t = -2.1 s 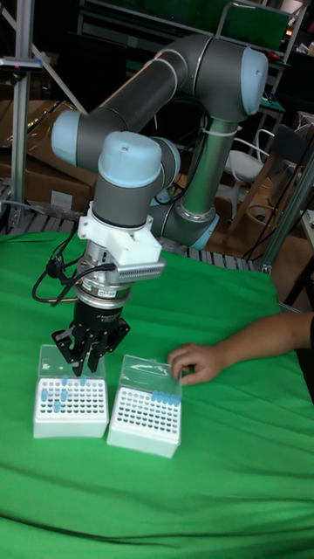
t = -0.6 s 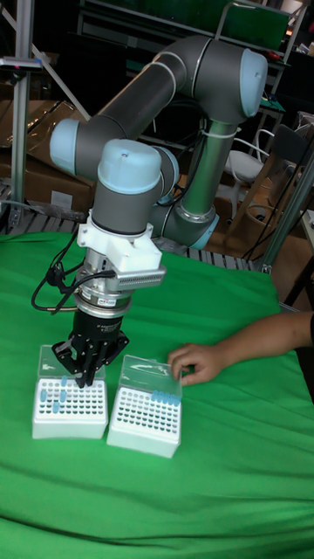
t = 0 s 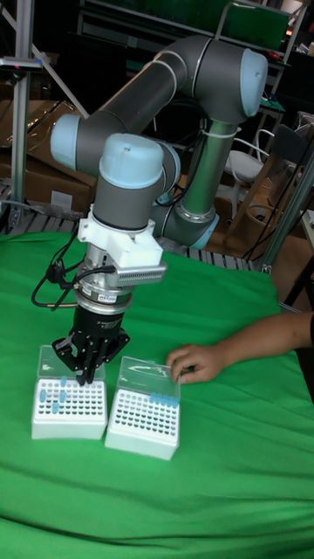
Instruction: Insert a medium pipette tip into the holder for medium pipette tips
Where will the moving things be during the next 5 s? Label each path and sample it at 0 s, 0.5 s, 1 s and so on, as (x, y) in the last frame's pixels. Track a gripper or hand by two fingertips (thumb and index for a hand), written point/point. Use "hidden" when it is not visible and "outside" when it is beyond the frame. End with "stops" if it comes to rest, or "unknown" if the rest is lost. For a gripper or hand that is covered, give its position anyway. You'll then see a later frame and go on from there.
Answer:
white pipette tip box with clear lid: (145, 409) (145, 409) (145, 409) (145, 410) (145, 410) (145, 410) (146, 411) (146, 412) (147, 412) (148, 413) (149, 414)
blue pipette tip: (82, 383) (89, 374) (97, 365) (115, 371) (136, 380) (149, 387) (150, 390) (150, 393) (151, 397) (151, 401) (152, 404)
black two-finger gripper: (81, 385)/(90, 383) (90, 373)/(98, 371) (98, 361)/(107, 359) (117, 366)/(126, 364) (139, 376)/(147, 374) (152, 382)/(161, 381) (153, 385)/(161, 383) (152, 387)/(161, 386) (147, 388)/(158, 386) (141, 389)/(154, 386) (131, 389)/(146, 385)
human hand: (180, 381)/(174, 381) (180, 381)/(174, 381) (180, 382)/(175, 381) (180, 382)/(175, 381) (180, 383)/(175, 382) (181, 383)/(176, 383) (181, 383)/(177, 384) (182, 383)/(177, 384) (183, 384)/(178, 385) stops

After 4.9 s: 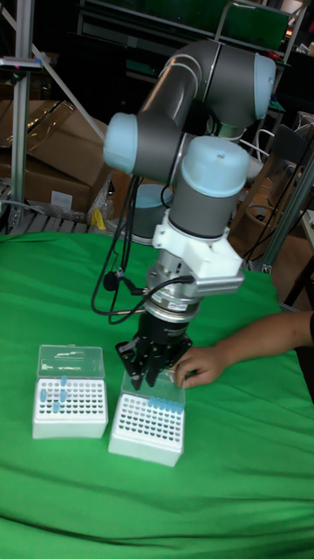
white pipette tip box with clear lid: (149, 414) (152, 416) (155, 418) (156, 419) (156, 419) (156, 419) (156, 419) (156, 419) (156, 419) stops
blue pipette tip: (151, 404) (154, 406) (156, 409) (158, 410) (158, 410) (158, 410) (158, 410) (158, 410) (157, 410) stops
blue pipette tip: (64, 383) (64, 383) (64, 383) (64, 383) (64, 383) (64, 383) (63, 382) (63, 381) (78, 378) (94, 375) (109, 373)
black two-finger gripper: (136, 390)/(152, 386) (109, 386)/(124, 382) (82, 382)/(97, 378) (69, 381)/(83, 378) (66, 383)/(77, 380) (63, 384)/(72, 382) (62, 382)/(70, 380) (63, 379)/(71, 377) (79, 375)/(87, 373) (95, 371)/(103, 369) (111, 366)/(119, 364)

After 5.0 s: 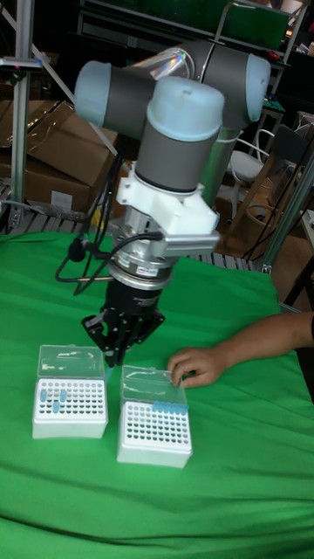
white pipette tip box with clear lid: (70, 393) (70, 393) (70, 393) (70, 393) (70, 393) (70, 393) (70, 393) (70, 393) (70, 393) (76, 393) (82, 394)
white pipette tip box with clear lid: (155, 418) (155, 418) (155, 419) (156, 421) (156, 423) (155, 423) (155, 423) (159, 425) (164, 429) (165, 430) (167, 432)
blue pipette tip: (155, 409) (155, 409) (156, 411) (156, 412) (156, 415) (155, 414) (155, 414) (160, 415) (166, 418) (167, 419) (169, 421)
blue pipette tip: (109, 373) (135, 386) (148, 395) (154, 400) (156, 403) (154, 404) (152, 406) (155, 411) (160, 416) (161, 417) (163, 419)
blue pipette tip: (44, 397) (44, 397) (44, 397) (44, 397) (44, 397) (44, 397) (44, 397) (44, 397) (44, 397) (52, 400) (61, 402)
blue pipette tip: (63, 397) (63, 397) (63, 397) (63, 397) (63, 397) (63, 397) (63, 397) (63, 397) (63, 397) (71, 398) (79, 399)
black two-finger gripper: (111, 366)/(119, 364) (137, 380)/(145, 378) (150, 388)/(159, 387) (157, 392)/(166, 392) (159, 395)/(167, 394) (157, 397)/(166, 395) (154, 398)/(165, 396) (144, 397)/(158, 394) (133, 396)/(149, 392) (107, 397)/(123, 392) (81, 398)/(98, 392)
human hand: (182, 385)/(176, 385) (182, 385)/(176, 386) (182, 385)/(177, 388) (183, 385)/(177, 389) (183, 384)/(174, 390) (183, 384)/(174, 389) (183, 384)/(175, 389) (191, 389)/(184, 392) (202, 395)/(195, 396) (169, 386)/(163, 383) (136, 378)/(130, 369)

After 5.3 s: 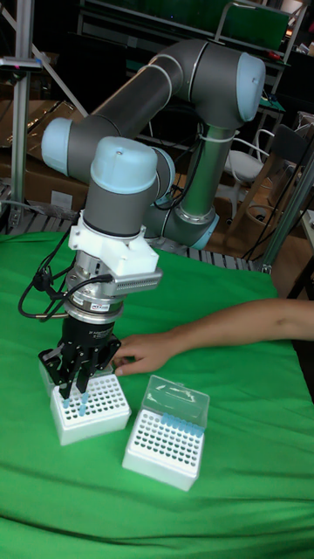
white pipette tip box with clear lid: (85, 394) (87, 392) (88, 390) (89, 390) (89, 390) (89, 390) (89, 389) (89, 387) stops
white pipette tip box with clear lid: (167, 433) (167, 433) (167, 433) (167, 433) (168, 435) (169, 438) (167, 440) (162, 442) (157, 443) stops
blue pipette tip: (170, 421) (170, 421) (170, 421) (170, 421) (171, 424) (172, 426) (169, 429) (165, 431) (160, 434) stops
blue pipette tip: (164, 419) (164, 419) (164, 419) (164, 419) (165, 421) (166, 423) (163, 426) (159, 429) (154, 432) stops
blue pipette tip: (66, 404) (68, 403) (71, 402) (71, 402) (71, 402) (71, 402) (73, 396) (76, 386) (79, 376) (104, 374) (126, 383)
blue pipette tip: (84, 399) (86, 398) (88, 397) (89, 396) (89, 396) (89, 396) (88, 395) (87, 392) (86, 390) stops
black two-finger gripper: (65, 398)/(82, 392) (65, 399)/(81, 393) (64, 399)/(80, 393) (67, 402)/(83, 397) (69, 404)/(82, 400) (71, 406)/(81, 403) (74, 399)/(83, 396) (79, 386)/(87, 384) (83, 373)/(92, 371) (108, 371)/(117, 369) (130, 380)/(139, 378)
human hand: (116, 373)/(111, 361) (116, 371)/(111, 360) (116, 368)/(110, 359) (124, 365)/(117, 352) (160, 382)/(151, 373) (202, 404)/(191, 402) (214, 411)/(203, 413) (206, 410)/(195, 412) (197, 408)/(188, 411) stops

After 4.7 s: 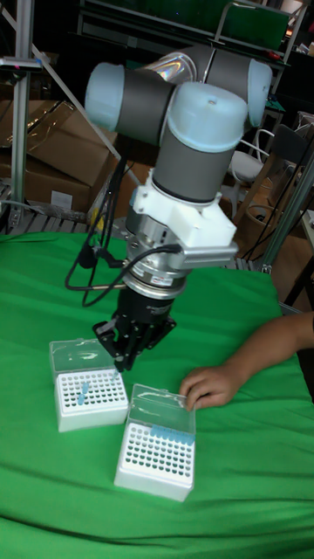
white pipette tip box with clear lid: (158, 443) (158, 443) (158, 442) (158, 442) (158, 441) (158, 443) (158, 445) (165, 437) (171, 430) (172, 417) (171, 400)
blue pipette tip: (159, 434) (160, 433) (160, 433) (160, 432) (160, 432) (161, 433) (161, 435) (164, 428) (167, 420) (168, 407) (166, 390)
blue pipette tip: (154, 432) (154, 432) (154, 432) (154, 431) (154, 431) (154, 432) (155, 434) (158, 427) (162, 420) (162, 407) (160, 389)
blue pipette tip: (116, 374) (133, 389) (145, 403) (151, 414) (155, 424) (154, 424) (152, 425) (156, 422) (159, 418) (160, 407) (159, 389)
black two-finger gripper: (120, 371)/(129, 369) (137, 386)/(145, 384) (150, 399)/(158, 398) (156, 410)/(165, 409) (161, 420)/(169, 418) (159, 420)/(168, 419) (158, 421)/(166, 419) (148, 418)/(160, 415) (138, 415)/(153, 410) (113, 403)/(129, 398) (77, 385)/(94, 382)
human hand: (196, 407)/(189, 410) (196, 406)/(189, 409) (196, 406)/(190, 409) (196, 406)/(190, 409) (196, 406)/(190, 408) (197, 407)/(190, 410) (197, 408)/(190, 412) (198, 401)/(190, 402) (199, 394)/(190, 392) (176, 373)/(167, 367) (136, 342)/(130, 332)

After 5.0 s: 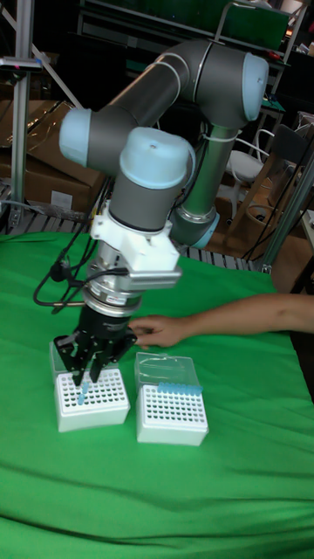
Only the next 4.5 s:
white pipette tip box with clear lid: (89, 385) (91, 386) (90, 382) (90, 377) stops
white pipette tip box with clear lid: (171, 400) (171, 400) (171, 400) (171, 400) (171, 400) (171, 400) (171, 405) (172, 412) (173, 418) (173, 421)
blue pipette tip: (166, 390) (166, 390) (166, 390) (166, 390) (166, 390) (166, 390) (167, 394) (169, 400) (170, 405) (170, 408)
blue pipette tip: (160, 389) (160, 389) (160, 389) (160, 389) (160, 389) (160, 389) (162, 393) (163, 399) (165, 403) (165, 406)
blue pipette tip: (159, 389) (159, 389) (159, 389) (159, 389) (159, 389) (159, 389) (160, 393) (162, 398) (164, 403) (164, 406)
blue pipette tip: (85, 390) (85, 390) (84, 385) (83, 380) (83, 380) (83, 380) (83, 379) (83, 378) (84, 375) (94, 362)
black two-finger gripper: (77, 385)/(94, 382) (70, 381)/(88, 378) (71, 381)/(89, 377) (74, 382)/(91, 378) (77, 383)/(91, 380) (79, 383)/(90, 382) (81, 380)/(91, 379) (82, 376)/(91, 375) (86, 371)/(94, 370) (96, 357)/(105, 356)
human hand: (136, 342)/(130, 332) (126, 348)/(120, 339) (124, 347)/(117, 337) (124, 343)/(117, 333) (133, 344)/(125, 336) (143, 344)/(134, 340) (166, 358)/(153, 354) (192, 375)/(175, 370) (213, 389)/(193, 384) (213, 392)/(193, 388)

